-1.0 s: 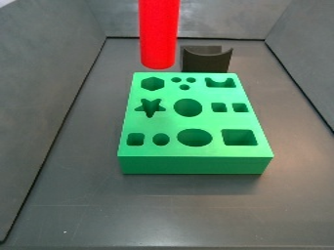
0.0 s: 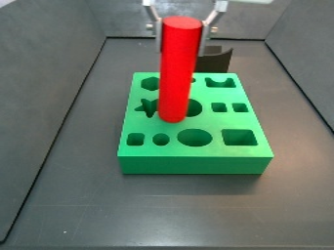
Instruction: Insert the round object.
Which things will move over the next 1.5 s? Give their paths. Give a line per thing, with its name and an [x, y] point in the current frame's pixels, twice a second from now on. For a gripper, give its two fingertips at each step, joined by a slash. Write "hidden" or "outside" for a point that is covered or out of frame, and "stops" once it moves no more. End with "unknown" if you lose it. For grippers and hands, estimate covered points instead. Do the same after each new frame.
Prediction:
red cylinder: [177, 70] [189, 68] [194, 66] [192, 76]
robot gripper: [159, 52]/[200, 56] [171, 51]/[212, 54] [177, 51]/[217, 53] [176, 63]/[213, 66]

